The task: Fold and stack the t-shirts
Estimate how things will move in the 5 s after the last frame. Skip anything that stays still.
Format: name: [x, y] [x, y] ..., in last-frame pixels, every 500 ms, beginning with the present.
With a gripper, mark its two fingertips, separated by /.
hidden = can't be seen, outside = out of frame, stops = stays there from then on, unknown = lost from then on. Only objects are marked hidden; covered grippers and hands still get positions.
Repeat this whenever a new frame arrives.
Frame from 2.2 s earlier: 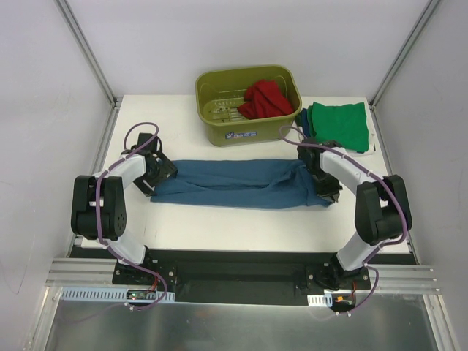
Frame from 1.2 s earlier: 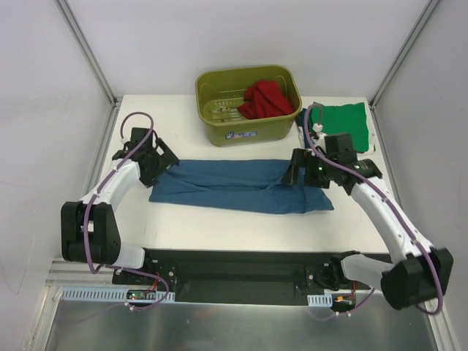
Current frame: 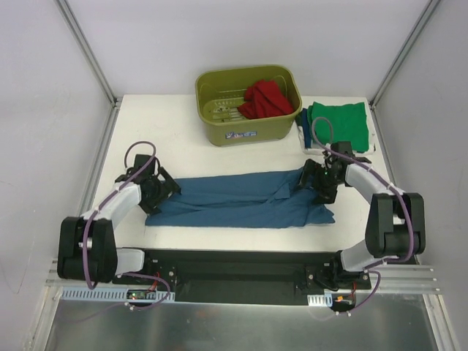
blue t-shirt: [244, 201] [244, 201] [244, 201] [244, 201] [243, 201] [234, 196] [224, 188] [227, 187] [236, 189] [243, 189] [244, 189]
olive green plastic basket: [248, 105] [248, 105] [248, 105] [248, 105] [248, 105] [248, 105] [248, 102] [249, 101] [253, 104] [256, 108] [257, 108]
robot's left gripper: [161, 209]/[179, 192] [151, 201]/[169, 183] [149, 204]/[169, 187] [150, 204]/[169, 187] [168, 194]/[189, 181] [174, 202]/[195, 190] [185, 210]/[205, 197] [191, 215]/[210, 203] [179, 216]/[201, 204] [160, 220]/[182, 205] [160, 221]/[179, 206]
robot's right gripper: [293, 190]/[312, 201] [271, 181]/[295, 183] [260, 192]/[283, 193] [246, 171]/[269, 173] [281, 197]/[307, 200] [272, 195]/[296, 199] [253, 169]/[275, 173] [254, 166]/[275, 170] [276, 171]/[298, 171] [286, 165]/[308, 164] [282, 160]/[305, 158]

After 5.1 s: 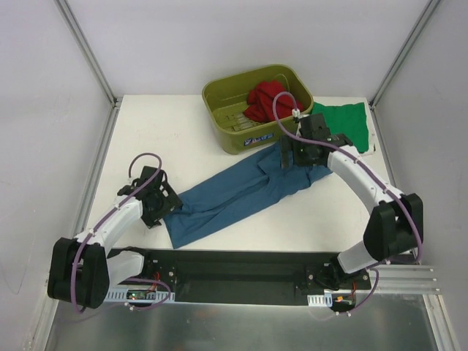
blue t-shirt: [244, 189] [244, 189] [244, 189] [244, 189] [243, 190] [251, 188] [259, 185] [263, 183] stops
robot's left gripper: [161, 222]/[179, 208] [163, 216]/[172, 207] [168, 212]/[171, 208] [168, 212]/[171, 209] [165, 216]/[166, 216] [185, 200]/[185, 200] [215, 181]/[216, 180] [236, 172]/[237, 172] [240, 170]/[248, 168] [232, 172]/[257, 168] [230, 184]/[254, 180]
robot's right gripper: [281, 165]/[305, 163] [203, 229]/[218, 211] [170, 250]/[178, 233] [172, 243]/[177, 231] [174, 240]/[174, 240] [187, 226]/[187, 226] [233, 203]/[233, 203] [260, 192]/[260, 192] [268, 194]/[271, 194] [267, 198]/[288, 194] [247, 201]/[267, 198]

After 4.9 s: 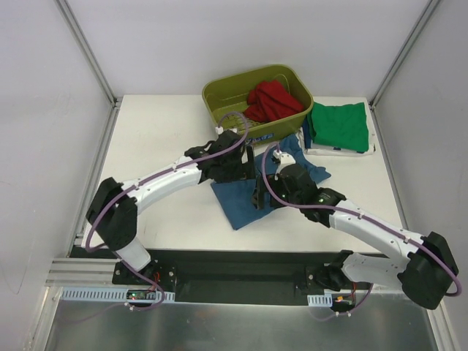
blue t-shirt: [265, 182] [264, 184] [264, 184] [264, 184] [264, 184] [261, 185] [248, 196] [240, 209] [249, 205] [258, 200] [268, 197]
robot's left gripper: [231, 179]/[256, 175] [220, 194]/[243, 188] [216, 189]/[239, 183] [198, 199]/[220, 191] [203, 195]/[216, 190] [213, 194]/[214, 194] [192, 209]/[192, 209] [186, 195]/[186, 195] [214, 177]/[214, 177] [244, 167]/[244, 167] [262, 163]/[264, 163]
robot's right gripper: [250, 199]/[272, 195] [252, 199]/[272, 200] [253, 199]/[274, 196] [219, 235]/[233, 215] [221, 239]/[234, 220] [229, 228]/[232, 224] [213, 246]/[213, 246] [210, 234]/[210, 234] [249, 210]/[249, 210] [280, 200]/[280, 200] [299, 194]/[299, 194]

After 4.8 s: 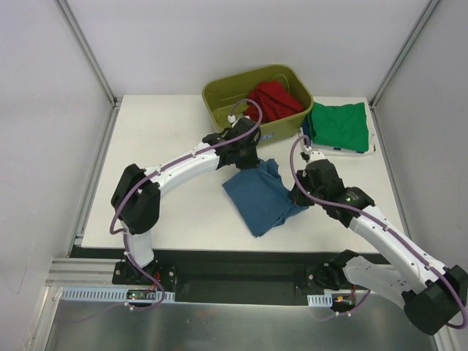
blue t-shirt: [265, 197] [271, 197] [271, 197] [274, 194] [273, 195] [267, 209] [265, 214] [265, 213] [265, 213] [265, 211] [266, 204]
robot's left gripper: [256, 164]/[256, 164] [256, 163]/[275, 161] [252, 169]/[278, 169] [247, 182]/[270, 182] [244, 194]/[267, 193] [236, 219]/[260, 220] [247, 186]/[271, 186] [245, 192]/[268, 191] [241, 182]/[263, 183] [214, 184]/[237, 186] [194, 190]/[218, 189]
robot's right gripper: [291, 195]/[291, 195] [301, 195]/[320, 196] [285, 194]/[307, 196] [279, 190]/[300, 195] [277, 187]/[298, 192] [268, 191]/[290, 191] [283, 189]/[305, 192] [293, 198]/[315, 203] [287, 206]/[308, 216] [281, 207]/[296, 215] [279, 204]/[280, 204]

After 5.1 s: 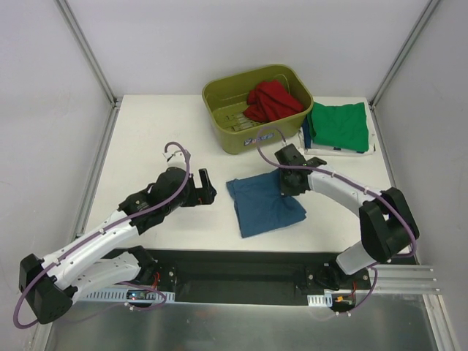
blue t-shirt: [266, 202] [301, 178] [329, 146] [334, 125] [336, 107] [334, 108] [342, 112] [352, 121] stops
robot's left gripper: [190, 192]/[215, 191] [179, 194]/[204, 191] [162, 192]/[188, 185] [160, 192]/[187, 185] [156, 191]/[183, 182] stops
robot's right gripper: [286, 194]/[287, 194] [318, 161]/[318, 161] [345, 132]/[345, 132] [368, 103]/[368, 103] [357, 92]/[358, 92] [350, 97]/[351, 97] [361, 104]/[362, 104] [354, 109]/[378, 115] [328, 111]/[352, 112] [329, 125]/[343, 124] [341, 122]/[343, 122]

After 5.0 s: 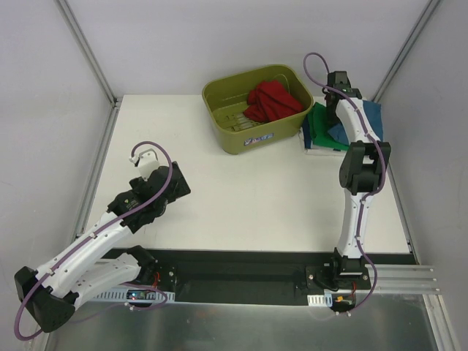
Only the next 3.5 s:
blue t-shirt: [355, 121] [356, 111] [338, 121] stops
robot's left gripper: [156, 192]/[182, 182] [157, 193]/[183, 183] [156, 193]/[182, 183] [159, 194]/[185, 184] [160, 194]/[185, 185] [161, 195]/[187, 185] [163, 199]/[189, 191] [164, 209]/[187, 199]
robot's right gripper: [340, 123]/[342, 123] [347, 104]/[349, 104] [316, 120]/[332, 119] [316, 115]/[341, 114] [326, 119]/[350, 118] [322, 127]/[345, 124] [320, 148]/[345, 154] [303, 200]/[325, 205]

